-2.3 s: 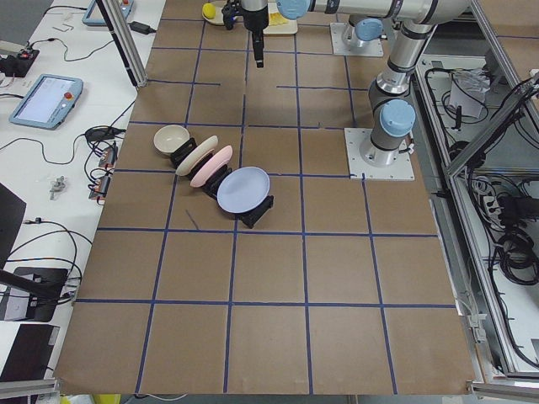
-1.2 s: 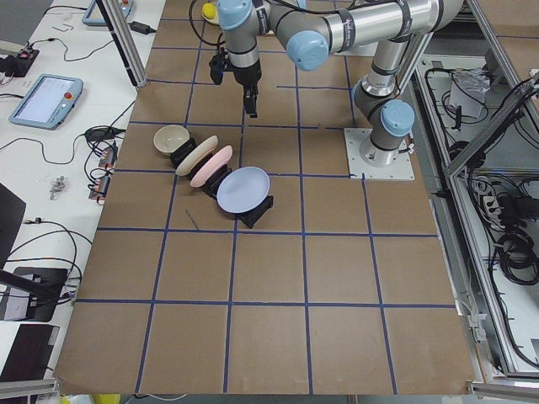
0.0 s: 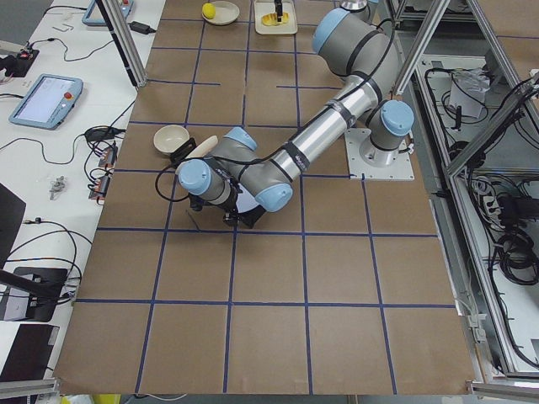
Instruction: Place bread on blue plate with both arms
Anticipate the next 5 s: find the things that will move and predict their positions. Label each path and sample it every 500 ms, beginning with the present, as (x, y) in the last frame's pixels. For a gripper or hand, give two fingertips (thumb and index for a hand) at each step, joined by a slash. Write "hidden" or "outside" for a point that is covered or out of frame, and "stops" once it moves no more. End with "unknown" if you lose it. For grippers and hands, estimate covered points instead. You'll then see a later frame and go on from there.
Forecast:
blue plate: (243, 189) (243, 189) (243, 189) (243, 189) (243, 189) (251, 178) (259, 165) (264, 136) (266, 93) (263, 73) (254, 72)
yellow bread: (275, 19) (275, 19) (275, 19) (275, 19) (275, 19) hidden hidden hidden (280, 2) (277, 8) (271, 19)
human hand: outside outside outside outside outside outside (14, 23)/(18, 16) (21, 25)/(24, 20) (33, 30)/(36, 26) (39, 32)/(41, 29) (39, 32)/(41, 29)
robot's left gripper: (241, 218)/(241, 193) (234, 219)/(236, 196) (237, 222)/(238, 200) (238, 216)/(238, 207) (234, 210)/(234, 207) (237, 204)/(237, 203) (253, 185)/(253, 183) (271, 149)/(271, 147) (264, 101)/(263, 99) (248, 81)/(248, 79) (237, 81)/(237, 79)
robot's right gripper: (280, 21)/(278, 12) (279, 22)/(277, 12) (279, 22)/(277, 14) (278, 22)/(277, 16) (278, 19)/(277, 18) (275, 3)/(274, 2) outside outside (277, 2)/(277, 1) (278, 4)/(278, 3) (278, 11)/(278, 9)

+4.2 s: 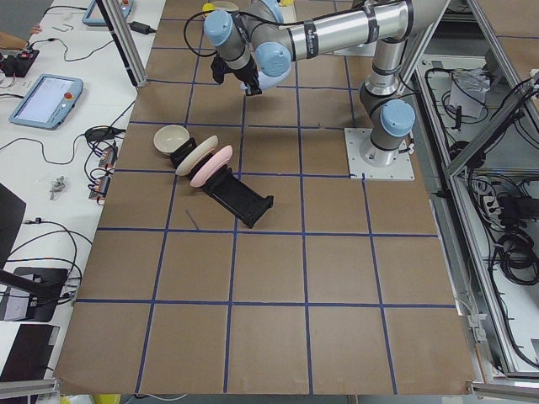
blue plate: (268, 73) (259, 72) (250, 72) (245, 75) (244, 81) stops
yellow bread: (280, 2) (274, 13) (267, 25) hidden hidden hidden (244, 76) stops
robot's left gripper: (256, 89)/(256, 87) (241, 79)/(242, 77) (235, 82)/(236, 81) (233, 88)/(235, 81) (226, 89)/(231, 71) (235, 81)/(240, 64) (243, 66)/(248, 50) (247, 65)/(250, 49) stops
robot's right gripper: (278, 4)/(278, 2) (279, 6)/(279, 5) (274, 20)/(274, 19) (264, 46)/(264, 45) (257, 61)/(257, 59) (248, 72)/(248, 70) (246, 75)/(246, 74) (246, 78)/(247, 68) (232, 64)/(235, 52) (222, 24)/(222, 11) (228, 5)/outside

